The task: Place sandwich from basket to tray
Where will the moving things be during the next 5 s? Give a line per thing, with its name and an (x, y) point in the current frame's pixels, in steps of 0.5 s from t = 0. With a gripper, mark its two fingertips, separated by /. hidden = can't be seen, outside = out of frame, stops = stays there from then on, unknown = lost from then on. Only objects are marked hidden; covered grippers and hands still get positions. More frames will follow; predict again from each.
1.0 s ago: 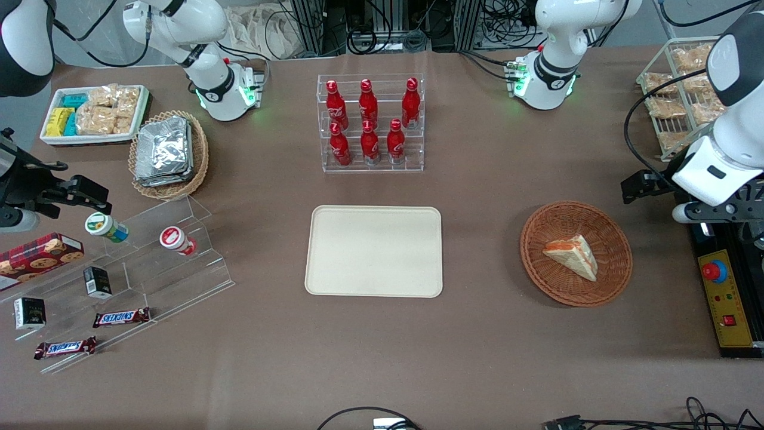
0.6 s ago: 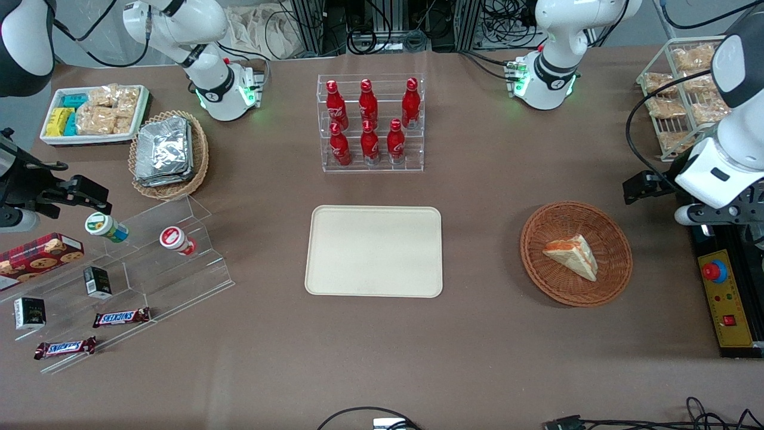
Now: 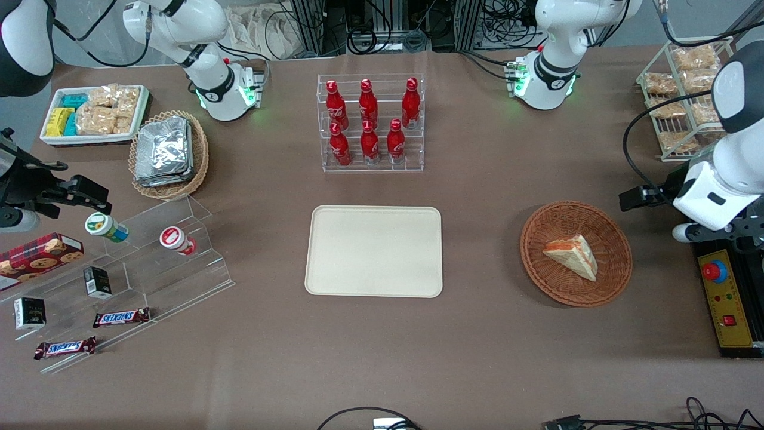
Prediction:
triangular sandwich: (573, 256) (573, 256) (573, 256) (573, 256) (573, 256) (573, 256) (573, 257) (575, 260) (587, 263) (606, 259) (624, 245)
gripper: (624, 207)/(669, 201) (603, 237)/(637, 219) (580, 242)/(608, 224) (572, 249)/(596, 229) (567, 255)/(588, 233) (564, 262)/(580, 240) (568, 258)/(574, 248) (570, 260)/(575, 252) (583, 261)/(587, 255) (605, 257)/(611, 251) (621, 238)/(628, 233)

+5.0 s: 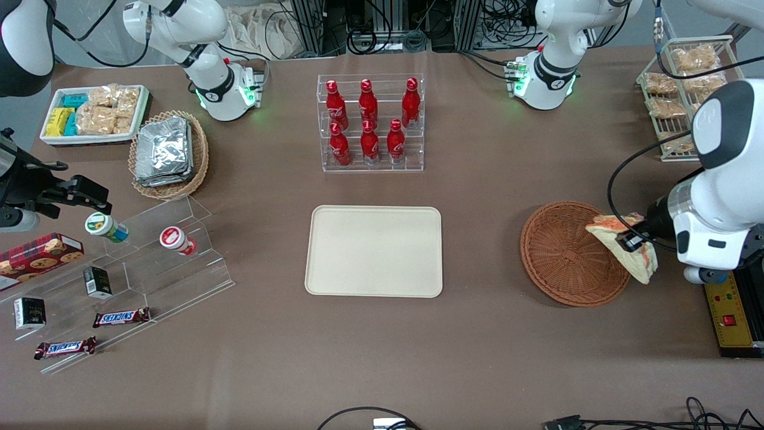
triangular sandwich: (625, 245) (576, 238) (526, 237) hidden hidden hidden (424, 253) stops
gripper: (621, 239)/(629, 233) (572, 228)/(579, 225) (494, 223)/(501, 221) (447, 226)/(453, 225) (427, 237)/(433, 236) (422, 242)/(430, 242) (413, 242)/(439, 241) (417, 240)/(450, 238) (448, 219)/(483, 215) (480, 220)/(517, 211) (542, 209)/(583, 200)

